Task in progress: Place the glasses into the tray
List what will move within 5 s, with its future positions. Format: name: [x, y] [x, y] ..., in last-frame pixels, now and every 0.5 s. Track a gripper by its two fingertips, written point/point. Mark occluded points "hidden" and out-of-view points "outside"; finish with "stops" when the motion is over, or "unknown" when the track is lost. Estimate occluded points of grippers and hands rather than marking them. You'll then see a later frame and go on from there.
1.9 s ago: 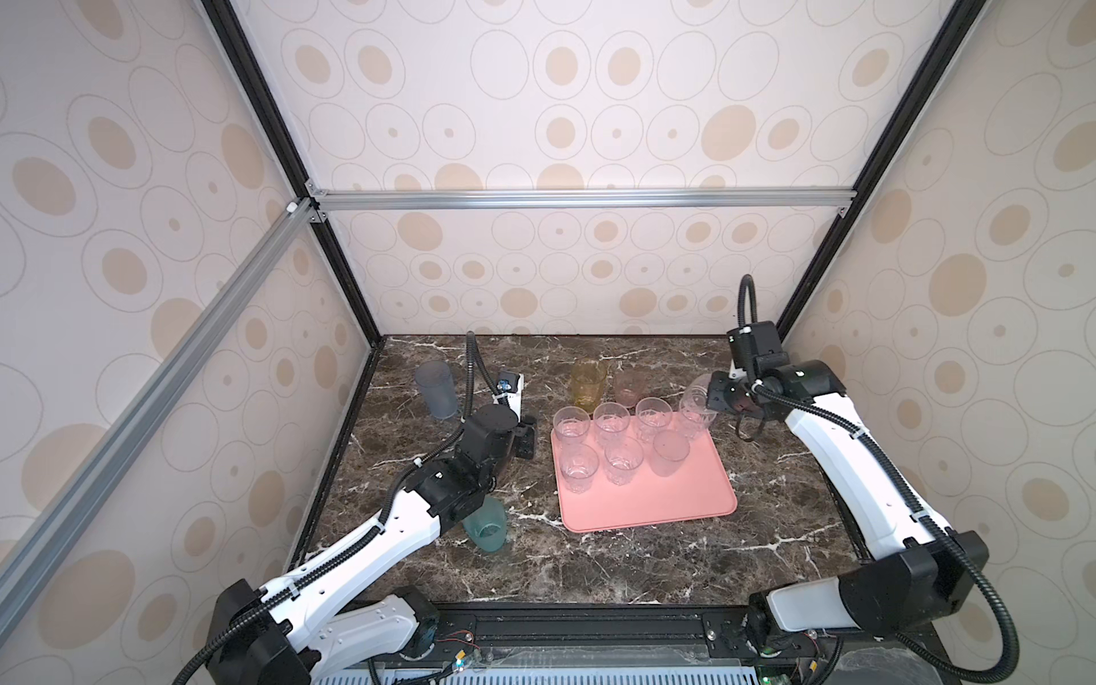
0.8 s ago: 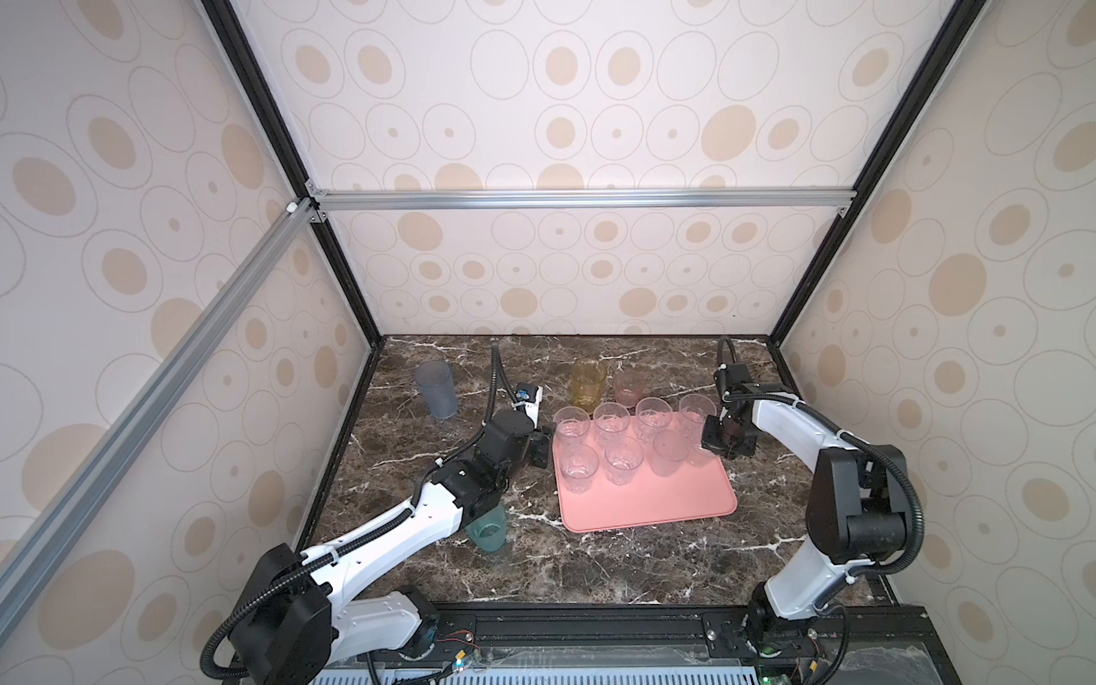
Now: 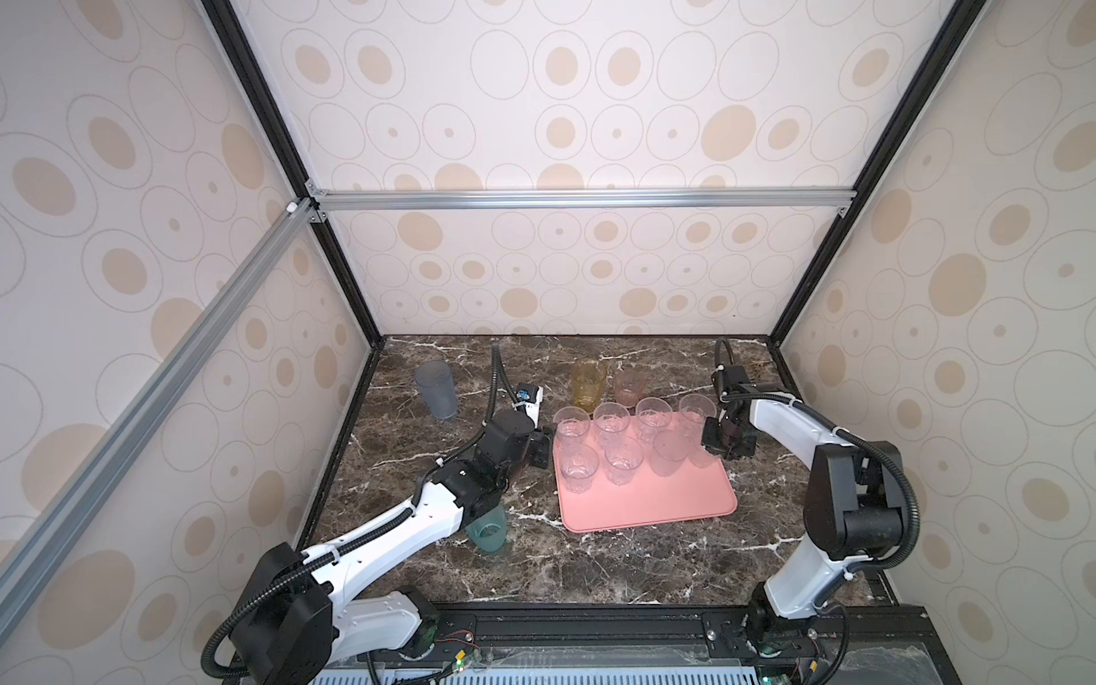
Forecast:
robot's left gripper: [535, 421]/[556, 427] [536, 425]/[557, 430] [536, 426]/[558, 431] [536, 426]/[558, 431] [523, 421]/[547, 425] [509, 428]/[538, 433] [492, 429]/[525, 431] [486, 441]/[521, 442] [514, 444]/[548, 448] [492, 442]/[528, 444] [500, 437]/[535, 439]
robot's right gripper: [715, 449]/[722, 451] [704, 430]/[713, 432] [703, 429]/[712, 431] [697, 424]/[707, 426] [637, 426]/[647, 426] [603, 423]/[613, 422] [584, 424]/[595, 423] [610, 403]/[624, 401] [641, 376]/[655, 377] [629, 377]/[645, 377] [598, 361]/[616, 361]

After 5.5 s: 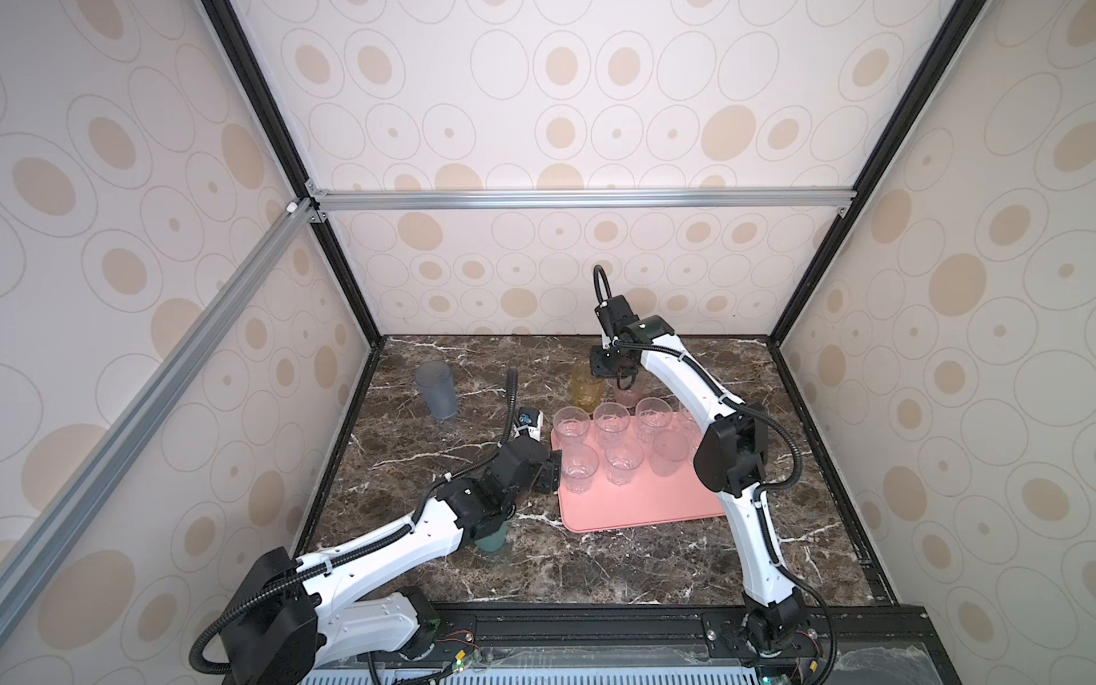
amber glass: [587, 384] [586, 382] [592, 360] [614, 401] [630, 456] [621, 487] [599, 493] [588, 494] stops
robot's left gripper: [527, 447]/[560, 454] [527, 444]/[560, 450] [512, 416]/[548, 418] [522, 417]/[558, 420] [530, 432]/[566, 437] [531, 444]/[566, 449] [527, 448]/[563, 453] [526, 451]/[561, 457] [513, 448]/[551, 453] [440, 381]/[467, 376] [407, 376]/[432, 369]
robot's right gripper: [595, 368]/[604, 368] [601, 362]/[603, 362] [617, 346]/[618, 346] [647, 392]/[647, 392] [668, 451]/[668, 451] [645, 474]/[646, 474] [615, 478]/[615, 478] [605, 476]/[606, 476] [592, 468]/[608, 463] [595, 419]/[611, 417] [586, 427]/[602, 424]

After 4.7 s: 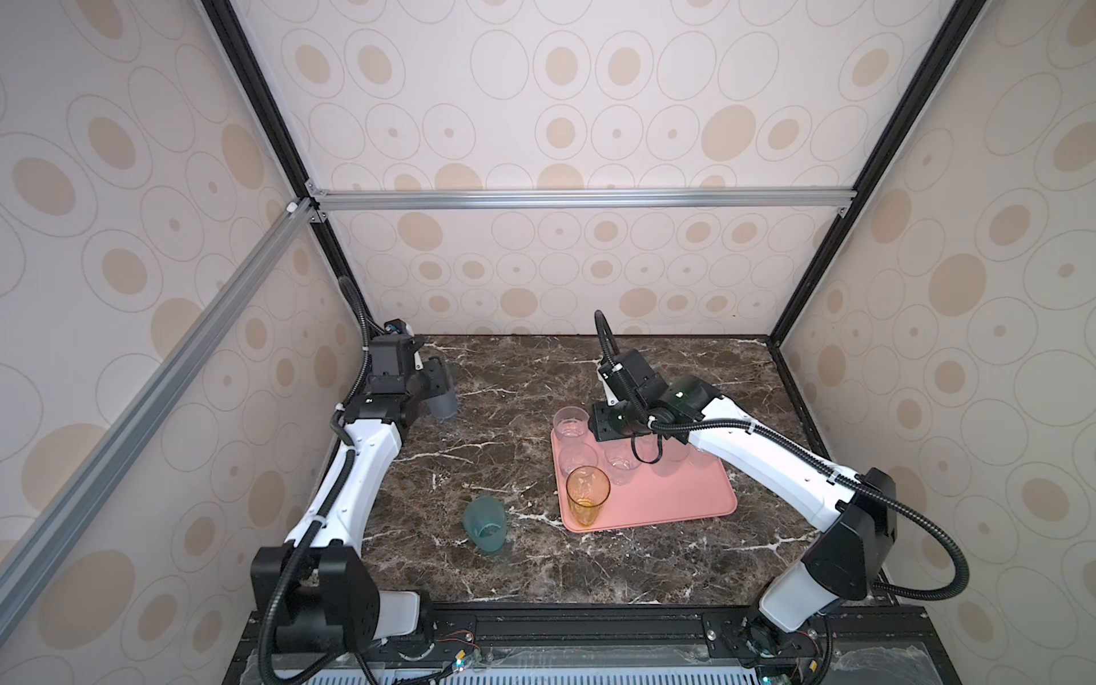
blue glass: [437, 389] [437, 389] [437, 383] [449, 374] [500, 377] hidden hidden hidden hidden [666, 383] [685, 455]
robot's left gripper: [418, 373]/[443, 366] [410, 377]/[433, 371] [417, 374]/[426, 372] [420, 372]/[422, 372] [493, 392]/[495, 392] [526, 409]/[528, 409] [536, 412]/[538, 411] [534, 405]/[551, 399] [517, 399]/[540, 393] [523, 413]/[552, 414] [534, 424]/[564, 432]
robot's right gripper: [589, 423]/[606, 421] [585, 427]/[602, 425] [582, 432]/[599, 429] [580, 426]/[595, 423] [551, 406]/[571, 399] [533, 403]/[555, 392] [555, 398]/[566, 392] [571, 383]/[573, 382] [591, 366]/[593, 365] [706, 368]/[709, 367] [705, 465]/[708, 465]

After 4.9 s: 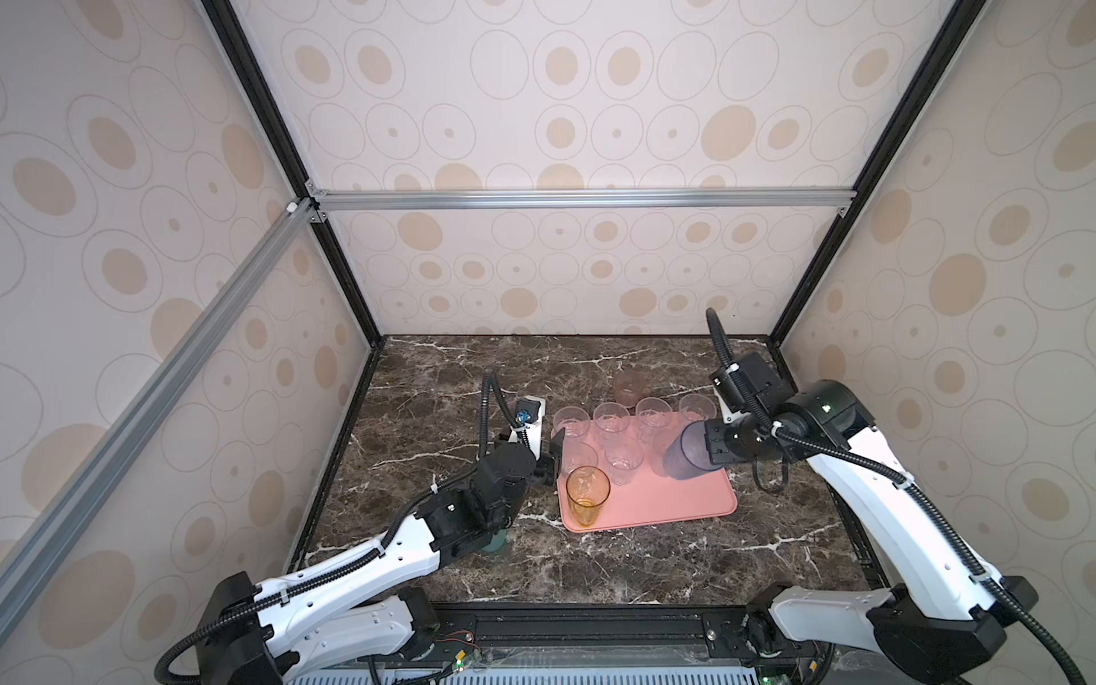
blue glass: [692, 450] [658, 475] [641, 486] stops
teal glass: [486, 524] [486, 524] [486, 524] [486, 524] [486, 524] [486, 524] [486, 524] [486, 524] [491, 509] [522, 422] [547, 410]
robot's left gripper: [534, 422]/[563, 431] [537, 425]/[567, 434] [536, 429]/[566, 438] [536, 431]/[566, 440] [529, 432]/[559, 441] [466, 438]/[494, 440] [448, 483]/[473, 478] [459, 510]/[475, 505] [470, 509]/[472, 508] [497, 421]/[498, 420] [539, 412]/[541, 412]
robot's right gripper: [717, 445]/[719, 444] [670, 479]/[672, 479] [656, 478]/[658, 478] [649, 482]/[652, 481] [641, 470]/[658, 467] [635, 421]/[653, 419] [612, 421]/[628, 419] [606, 419]/[622, 418] [606, 424]/[621, 422] [580, 417]/[600, 412] [563, 406]/[585, 399]

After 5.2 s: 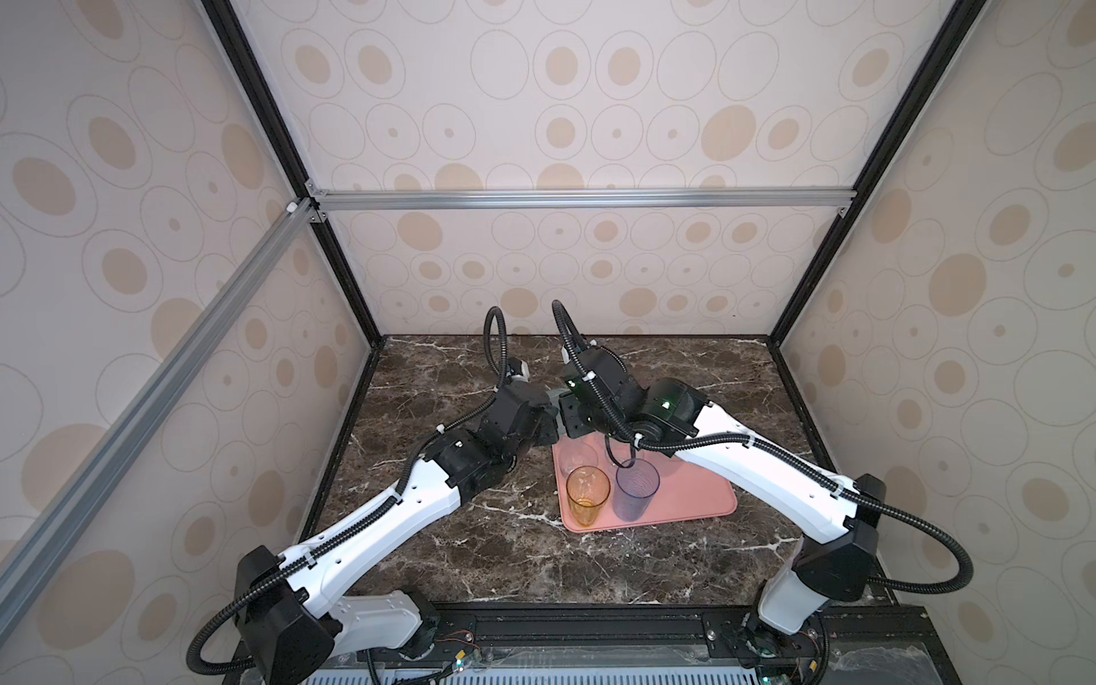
teal glass: [557, 408] [579, 395] [655, 397] [721, 438] [699, 462] [681, 481] stops
robot's left gripper: [543, 410]/[545, 410] [548, 403]/[561, 400] [493, 413]/[517, 410] [509, 422]/[533, 423] [509, 429]/[534, 430] [512, 431]/[536, 432] [512, 430]/[536, 431] [507, 428]/[532, 429] [555, 400]/[582, 411] [595, 385]/[622, 401] [596, 388]/[624, 405]
robot's right gripper: [563, 404]/[581, 398] [586, 390]/[588, 389] [698, 359]/[700, 359] [733, 462]/[734, 462] [705, 477]/[705, 477] [699, 475]/[700, 475] [695, 477]/[701, 477] [695, 421]/[713, 422] [665, 378]/[682, 381] [643, 374]/[657, 377] [635, 378]/[641, 379]

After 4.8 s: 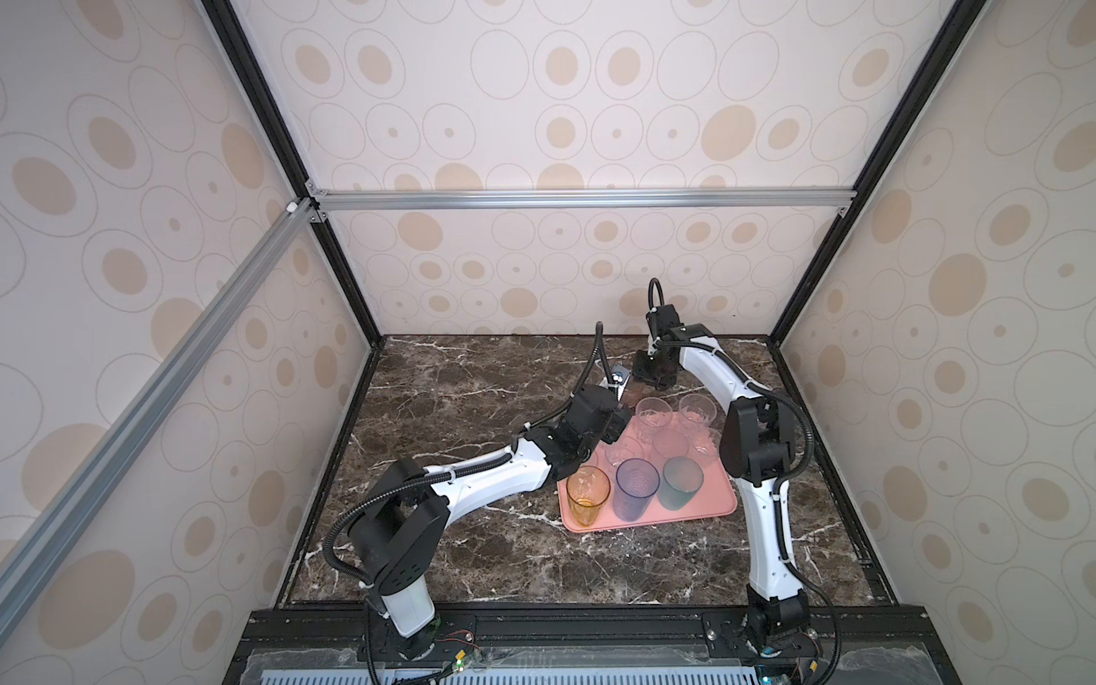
small pink glass: [628, 387] [630, 381] [658, 353] [708, 412] [731, 475] [723, 478] stops
robot's left gripper: [596, 388]/[625, 405] [593, 385]/[622, 401] [563, 375]/[597, 387] [553, 399]/[587, 409] [557, 417]/[591, 428] [550, 426]/[584, 437] [550, 426]/[584, 437] [531, 418]/[568, 429] [465, 428]/[508, 433] [393, 463]/[432, 456] [414, 446]/[453, 443]
robot's right gripper: [634, 375]/[645, 378] [641, 376]/[642, 377] [670, 355]/[671, 355] [729, 413]/[730, 413] [750, 489]/[751, 489] [737, 483]/[738, 483] [732, 487]/[741, 489] [749, 420]/[770, 428] [739, 422]/[770, 435] [746, 421]/[777, 435] [743, 430]/[773, 442]

